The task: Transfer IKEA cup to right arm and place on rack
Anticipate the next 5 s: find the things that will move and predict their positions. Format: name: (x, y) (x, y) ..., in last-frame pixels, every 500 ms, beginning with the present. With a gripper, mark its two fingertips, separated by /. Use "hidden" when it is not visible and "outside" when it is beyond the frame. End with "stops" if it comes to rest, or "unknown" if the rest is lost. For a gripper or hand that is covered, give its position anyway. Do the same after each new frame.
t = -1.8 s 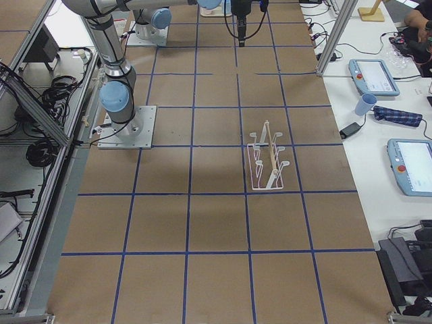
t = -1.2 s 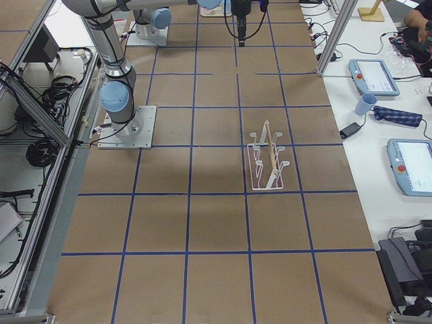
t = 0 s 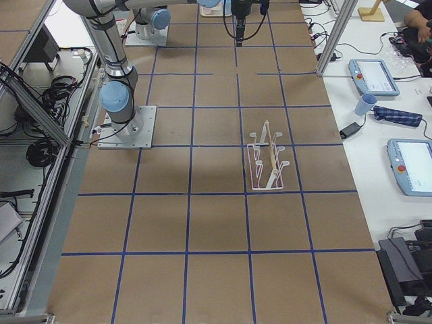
robot's left gripper: outside outside outside (237, 3)/(237, 3) (234, 6)/(234, 6) (227, 7)/(227, 7) (227, 3)/(227, 2) stops
robot's right gripper: (240, 31)/(239, 46) (238, 30)/(234, 47) (235, 24)/(227, 44) (228, 11)/(217, 31) (230, 2)/(214, 19) outside/(214, 11) (243, 6)/(222, 12) (244, 4)/(223, 11) outside/(220, 4) outside/(221, 1) outside/(221, 1)

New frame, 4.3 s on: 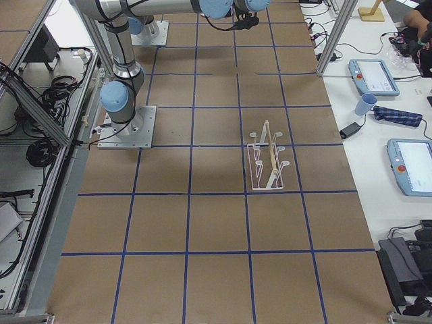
yellow cup: hidden hidden hidden hidden hidden hidden hidden (227, 43) (235, 61) (244, 82) (251, 103)
robot's left gripper: (229, 3)/(229, 2) (229, 3)/(229, 3) (229, 3)/(229, 3) (229, 7)/(228, 0) (229, 9)/outside (230, 9)/outside (228, 17)/(226, 3) (224, 20)/(223, 12) (228, 10)/(225, 12) outside/(228, 1) outside
robot's right gripper: outside/(221, 2) outside/(221, 1) outside/(223, 0) outside outside outside/(230, 4) (242, 18)/(228, 26) (236, 32)/(225, 41) (240, 53)/(232, 63) (248, 75)/(244, 85) (256, 95)/(255, 106)

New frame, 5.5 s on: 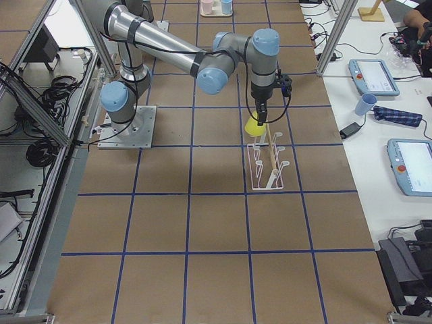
yellow cup: (256, 124) (256, 127) (256, 130) (257, 133) (252, 139) stops
robot's right gripper: (259, 114)/(261, 125) (259, 115)/(261, 127) (259, 118)/(261, 130) (260, 122)/(262, 134) (259, 122)/(262, 136) (259, 115)/(262, 132) (247, 93)/(249, 111) (238, 72)/(239, 89) (238, 41)/(239, 55) (233, 28)/(234, 42) (234, 27)/(235, 40)

